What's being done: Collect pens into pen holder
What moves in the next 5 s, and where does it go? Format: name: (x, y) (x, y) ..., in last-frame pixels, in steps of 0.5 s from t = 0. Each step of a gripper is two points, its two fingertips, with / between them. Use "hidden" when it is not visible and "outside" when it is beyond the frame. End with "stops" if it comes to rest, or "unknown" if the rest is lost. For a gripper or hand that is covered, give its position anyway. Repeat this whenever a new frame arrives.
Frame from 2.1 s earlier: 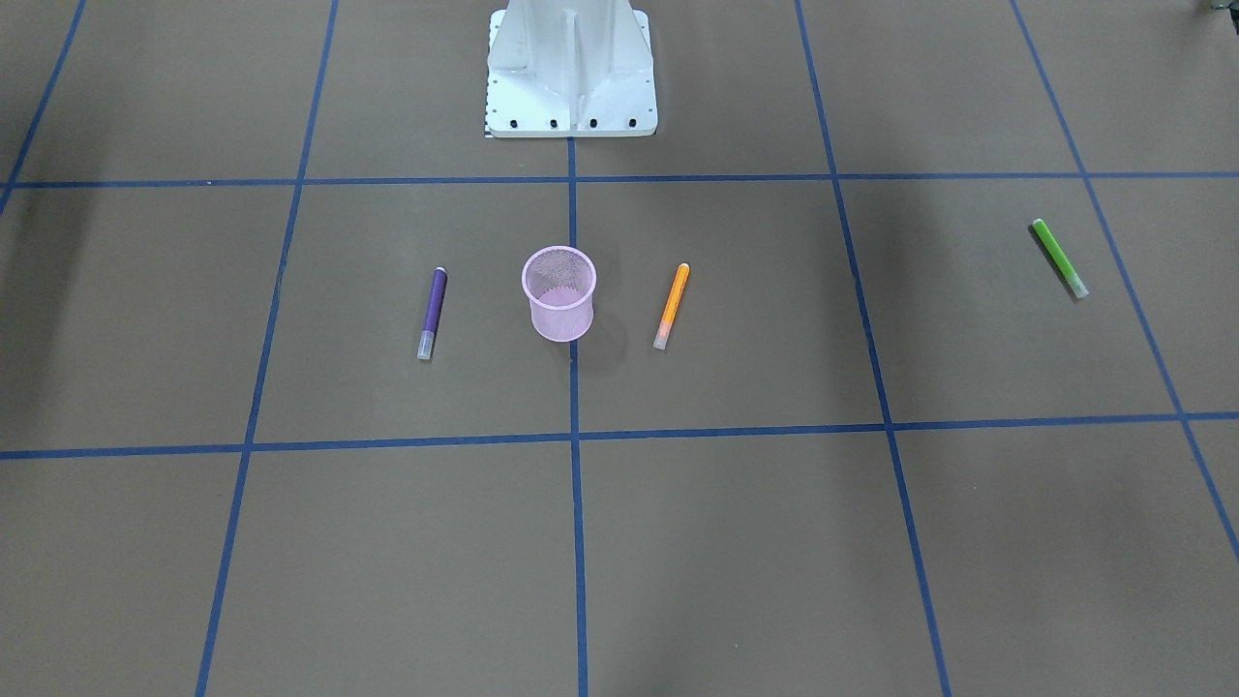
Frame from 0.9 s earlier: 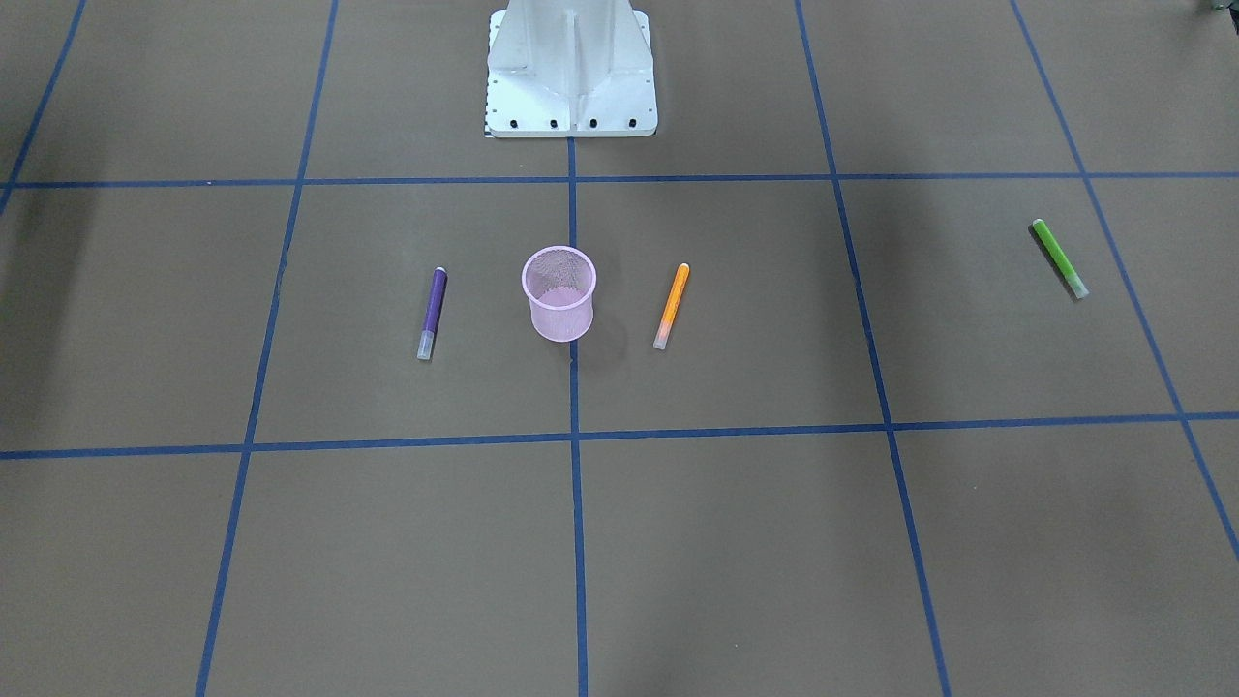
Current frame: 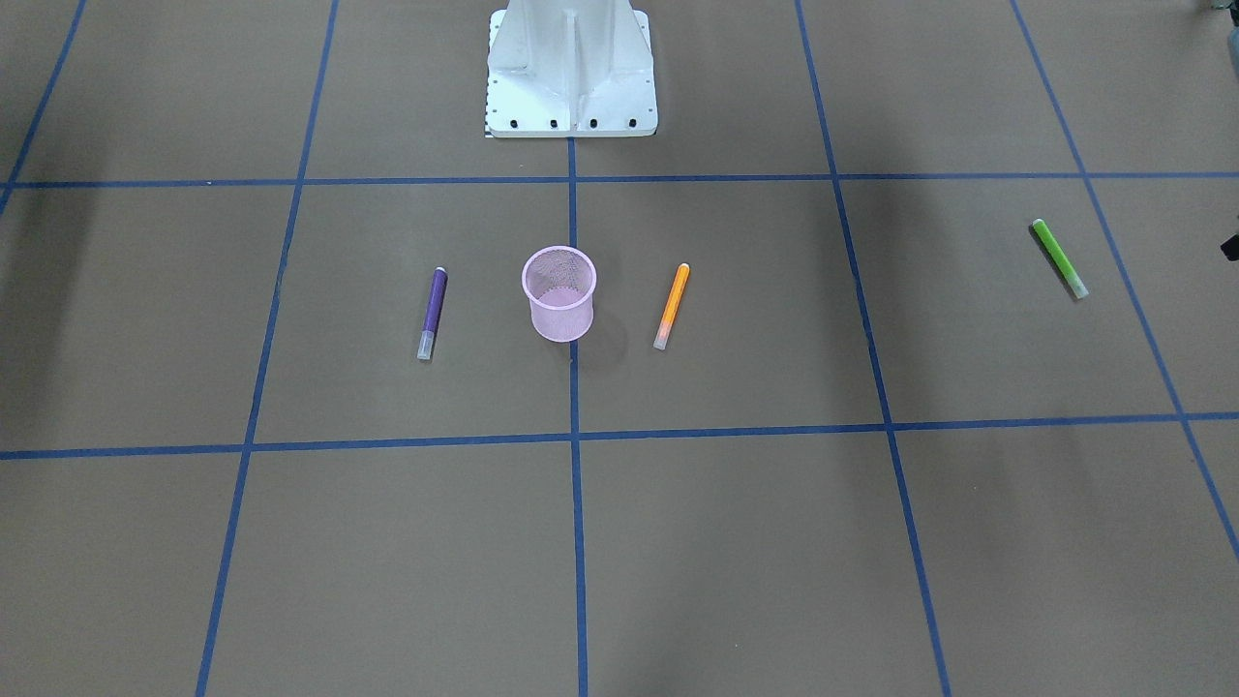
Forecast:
robot's left gripper: outside/(1224, 255) (1188, 254)/(1129, 265) (1141, 257)/(1084, 270) (1117, 266)/(1061, 279) (1114, 272)/(1059, 283) (1100, 276)/(1051, 285) (1093, 278)/(1052, 285) (1089, 278)/(1053, 284) (1082, 279)/(1056, 284) (1072, 281)/(1061, 283) (1060, 282)/(1050, 283)

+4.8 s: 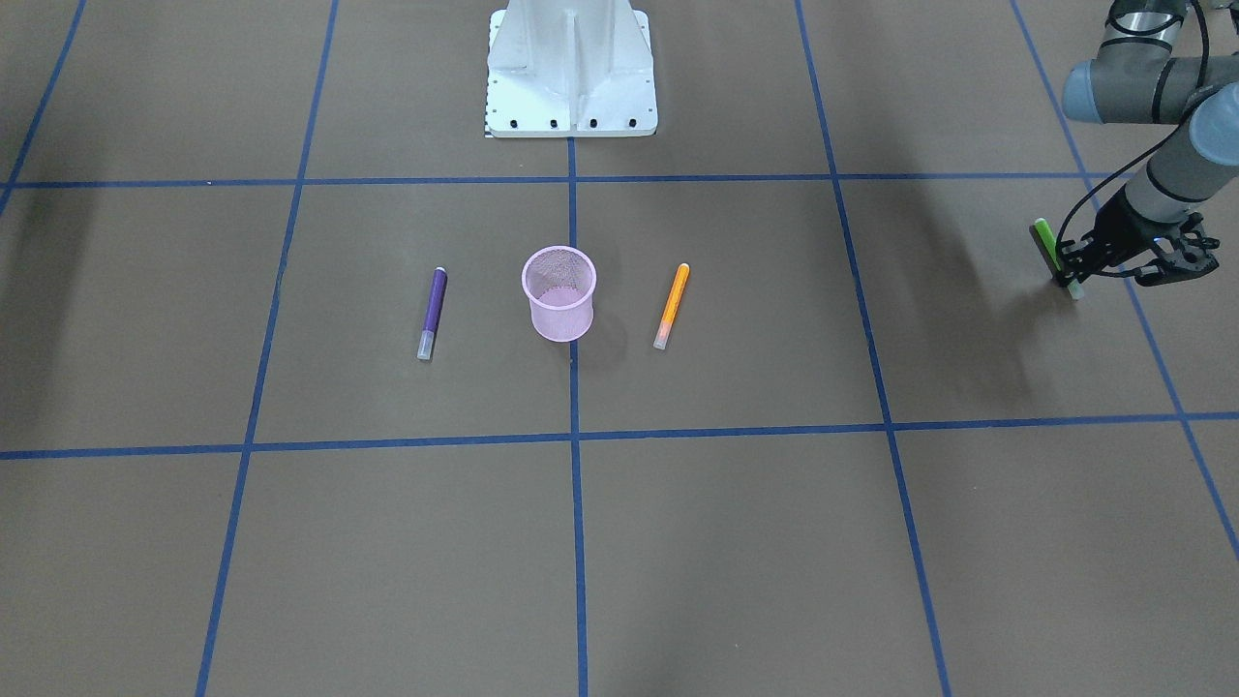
green pen: (1057, 259) (1063, 289) (1069, 319) (1054, 338) (1030, 352) (1007, 366) (1002, 368) stops
robot's left gripper: (1065, 282)/(1055, 283) (1072, 295)/(1062, 296) (1092, 345)/(1079, 344) (1106, 383)/(1090, 380) (1064, 392)/(1046, 387) (1027, 392)/(1010, 386) stops

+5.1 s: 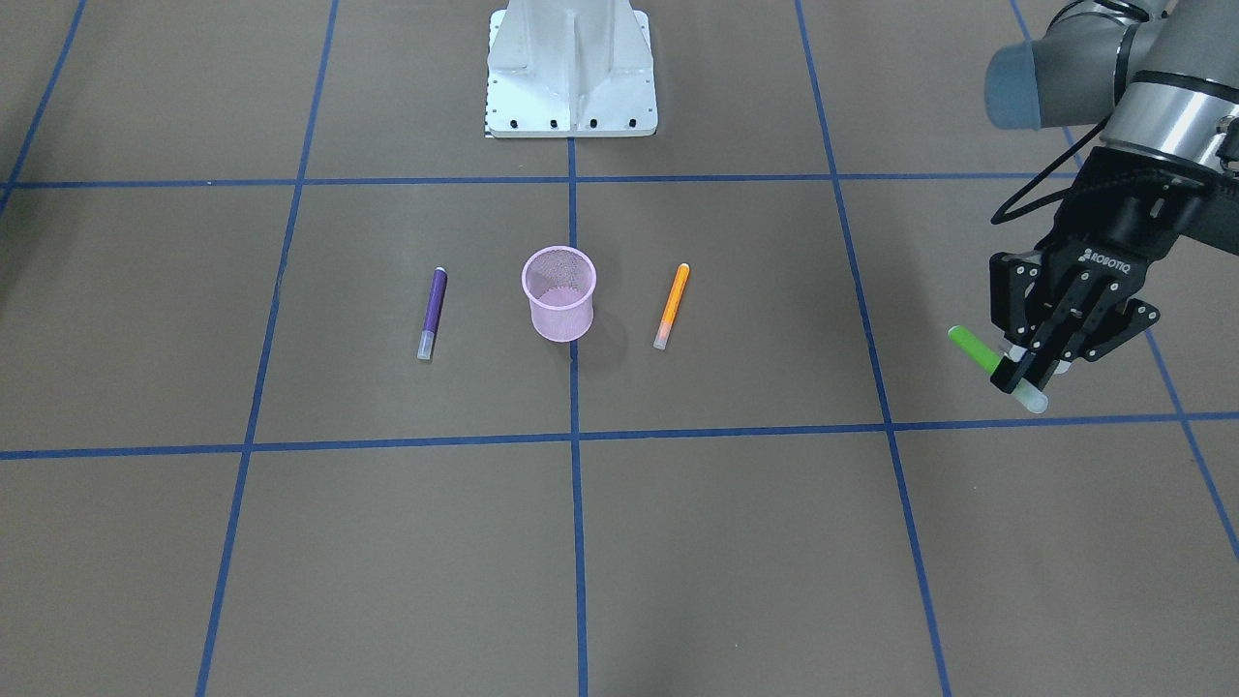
green pen: (997, 370) (997, 370) (975, 368) (900, 360) (824, 351) (720, 310) (647, 301) (577, 295) (567, 294) stops
robot's left gripper: (1021, 394)/(1003, 388) (1021, 394)/(1004, 388) (1020, 394)/(1003, 388) (987, 398)/(969, 393) (843, 368)/(826, 363) (671, 299)/(655, 293) (588, 298)/(572, 293) (573, 299)/(559, 294) (563, 290)/(549, 285) (568, 294)/(537, 282) (584, 273)/(509, 238)

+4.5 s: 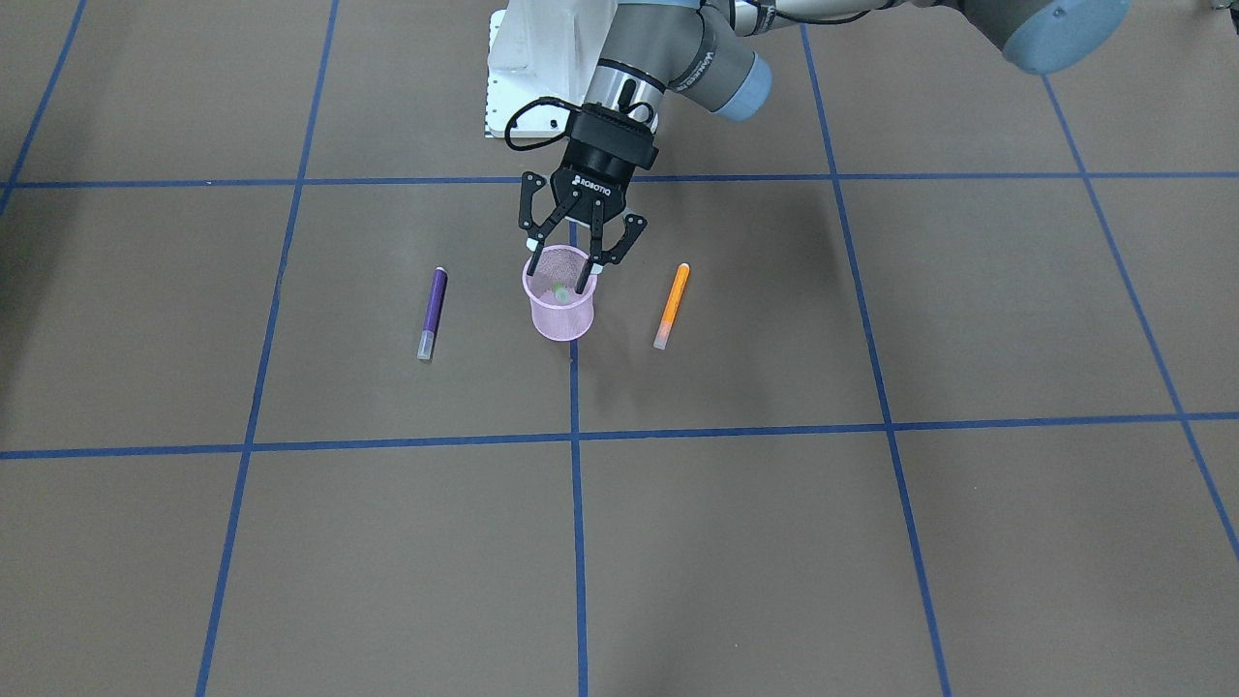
yellow pen: hidden hidden hidden hidden (54, 341) (185, 321) (360, 294) (536, 268) (553, 281) (554, 294) (557, 293)
robot's left gripper: (570, 293)/(534, 279) (585, 273)/(510, 239) (639, 316)/(563, 287) (707, 330)/(632, 307) (741, 327)/(670, 307) (770, 338)/(702, 318) (783, 351)/(716, 332) (789, 356)/(721, 337) (792, 359)/(725, 340) (792, 360)/(725, 341) (779, 357)/(712, 338)
robot's right gripper: outside outside outside outside (17, 350)/(1, 361) (338, 315)/(324, 327) (508, 278)/(497, 288) (557, 260)/(546, 269) (560, 268)/(550, 276) (570, 266)/(549, 281) (583, 235)/(521, 280)

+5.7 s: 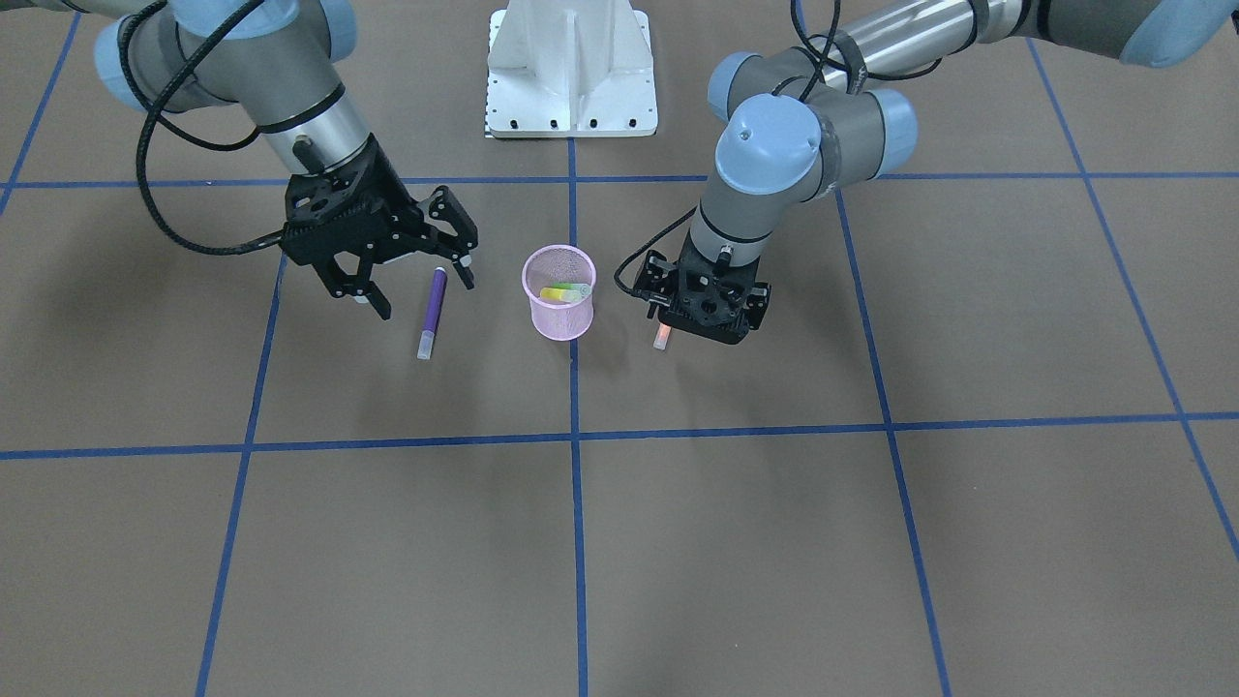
orange pen: (672, 306) (672, 306) (672, 306) (672, 306) (672, 306) (672, 306) (672, 306) (670, 306) (680, 311) (694, 316) (699, 308)
robot's left gripper: (720, 335)/(654, 315) (718, 341)/(654, 322) (704, 332)/(644, 313) (693, 327)/(644, 311) (690, 331)/(648, 317) (683, 332)/(651, 321) (679, 330)/(654, 322) (670, 327)/(657, 322) (672, 333)/(660, 329) (699, 333)/(685, 329) (698, 326)/(684, 321)
robot's right gripper: (472, 287)/(396, 316) (418, 292)/(341, 300) (412, 292)/(336, 293) (414, 296)/(339, 296) (415, 296)/(341, 295) (415, 295)/(341, 295) (416, 294)/(342, 294) (417, 293)/(343, 294) (420, 294)/(346, 294) (444, 308)/(373, 309) (459, 332)/(391, 337)

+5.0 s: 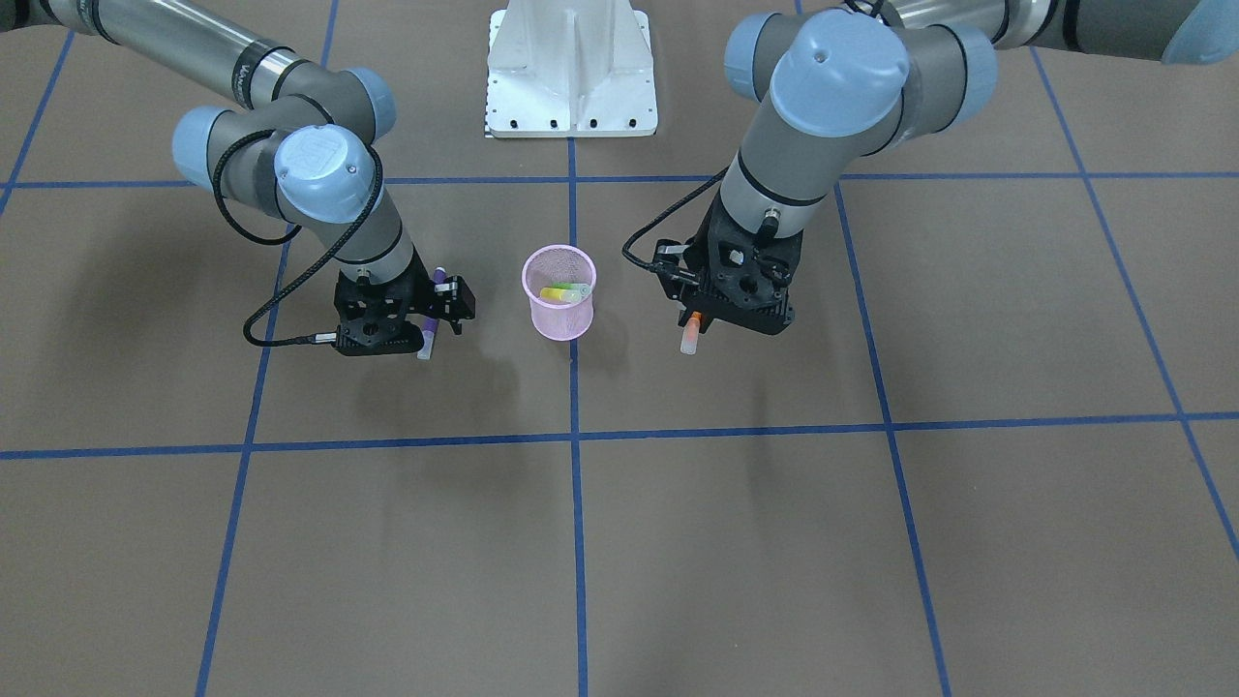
orange pen: (699, 308) (694, 306) (693, 307) (693, 308) (694, 309) (695, 310) (693, 309) (659, 291) (624, 273) (597, 270) (575, 271)
purple pen: (432, 314) (432, 314) (432, 314) (432, 314) (432, 314) (431, 314) (427, 314) (413, 319) (398, 324) (382, 328) (366, 331)
robot's left gripper: (699, 326)/(684, 321) (694, 324)/(679, 319) (695, 325)/(680, 320) (695, 325)/(680, 320) (695, 325)/(680, 320) (696, 326)/(681, 321) (696, 326)/(682, 321) (675, 298)/(659, 292) (626, 278)/(610, 270) (594, 268)/(580, 259) (572, 280)/(559, 273)
robot's right gripper: (458, 331)/(390, 335) (458, 339)/(397, 344) (442, 344)/(410, 346) (441, 344)/(410, 346) (443, 343)/(413, 345) (444, 343)/(414, 345) (435, 344)/(423, 345) (422, 350)/(409, 351) (405, 358)/(392, 359) (393, 359)/(379, 362) (370, 363)/(355, 366)

